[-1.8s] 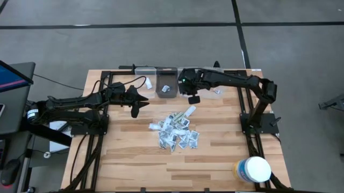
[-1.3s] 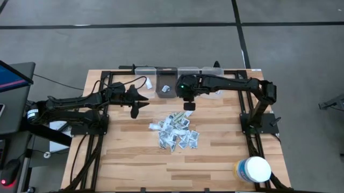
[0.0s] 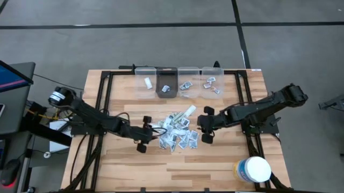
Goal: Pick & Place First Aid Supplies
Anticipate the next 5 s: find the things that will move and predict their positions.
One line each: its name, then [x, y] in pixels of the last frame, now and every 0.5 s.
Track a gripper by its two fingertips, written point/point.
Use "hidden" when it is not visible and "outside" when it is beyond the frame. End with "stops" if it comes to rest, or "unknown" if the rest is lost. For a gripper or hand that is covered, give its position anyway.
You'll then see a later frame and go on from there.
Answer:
small square wipe packet: [164, 135] [164, 135] [164, 135] [164, 135] [166, 128] [166, 107] [161, 86] [163, 78] [162, 83] [162, 89] [163, 89]
robot's left gripper: [159, 133]/[158, 137] [161, 139]/[159, 143] [163, 139]/[161, 144] [163, 140]/[163, 140] [165, 133]/[165, 134] [163, 102]/[163, 103] [158, 85]/[158, 85] [161, 79]/[162, 79] [161, 79]/[161, 79] [163, 82]/[164, 84] [156, 104]/[155, 107]
robot's right gripper: [197, 128]/[197, 125] [198, 130]/[198, 127] [199, 130]/[199, 127] [199, 129]/[199, 126] [198, 128]/[198, 125] [197, 124]/[197, 121] [191, 110]/[192, 107] [189, 101]/[190, 98] [189, 101]/[190, 99] [188, 103]/[190, 101] [189, 106]/[190, 104]

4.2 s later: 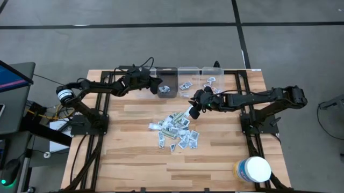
white wrapped gauze roll: [155, 127] [155, 127] [155, 127] [155, 127] [155, 127] [155, 127] [155, 127] [153, 123] [150, 107] [148, 98] [145, 89]
robot's left gripper: [161, 80]/[163, 81] [163, 89]/[163, 93] [153, 116]/[151, 119] [150, 126]/[149, 129] [152, 128]/[151, 131] [152, 126]/[151, 129] [151, 128]/[150, 131] [150, 126]/[150, 127] [150, 102]/[150, 102] [142, 80]/[142, 80] [144, 81]/[146, 83]

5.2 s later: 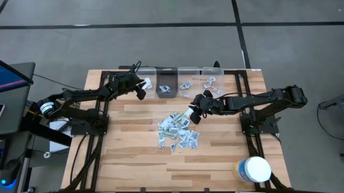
robot's left gripper: [144, 81]/[146, 83] [154, 93]/[155, 96] [159, 104]/[160, 106] [164, 114]/[164, 116] [164, 115]/[165, 118] [164, 118]/[165, 121] [163, 118]/[164, 122] [164, 119]/[164, 123] [164, 120]/[164, 124] [164, 122]/[164, 126] [164, 124]/[164, 124]

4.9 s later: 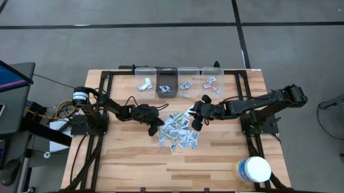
robot's left gripper: [164, 124]/[164, 125] [166, 119]/[166, 119] [166, 116]/[166, 116] [166, 116]/[166, 116] [166, 116]/[166, 117] [164, 123]/[163, 127] [162, 125]/[161, 130] [166, 124]/[164, 129] [165, 123]/[164, 127] [165, 125]/[164, 128] [166, 125]/[166, 125]

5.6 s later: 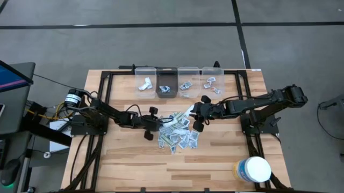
white wrapped gauze roll: [170, 123] [170, 123] [170, 123] [170, 123] [170, 125] [171, 123] [167, 106] [156, 84] [149, 79] [148, 85] [147, 86]
robot's left gripper: [163, 122]/[162, 124] [163, 124]/[162, 126] [164, 124]/[163, 127] [165, 124]/[163, 127] [165, 129]/[164, 129] [165, 127]/[165, 127] [165, 117]/[165, 117] [150, 86]/[150, 86] [147, 85]/[147, 85] [152, 90]/[153, 93] [159, 114]/[160, 116]
robot's right gripper: [189, 115]/[190, 112] [189, 115]/[190, 112] [189, 113]/[190, 110] [190, 112]/[190, 110] [190, 112]/[191, 109] [189, 111]/[190, 108] [189, 112]/[190, 109] [189, 110]/[190, 107] [189, 106]/[190, 104] [189, 103]/[190, 100] [189, 103]/[190, 100]

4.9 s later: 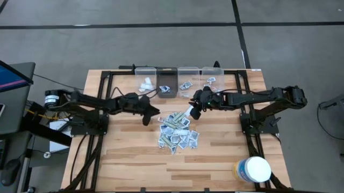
small white ointment packet: [161, 120] [161, 120] [161, 120] [161, 120] [161, 120] [161, 120] [160, 120] [160, 121] [160, 121] [160, 121] [164, 110]
robot's left gripper: [159, 112]/[160, 114] [160, 121]/[160, 123] [159, 117]/[160, 120] [159, 114]/[160, 117] [160, 117]/[160, 120] [162, 118]/[162, 121] [164, 117]/[164, 117] [162, 116]/[162, 117] [161, 118]/[161, 121] [161, 120]/[161, 120] [165, 108]/[165, 108]

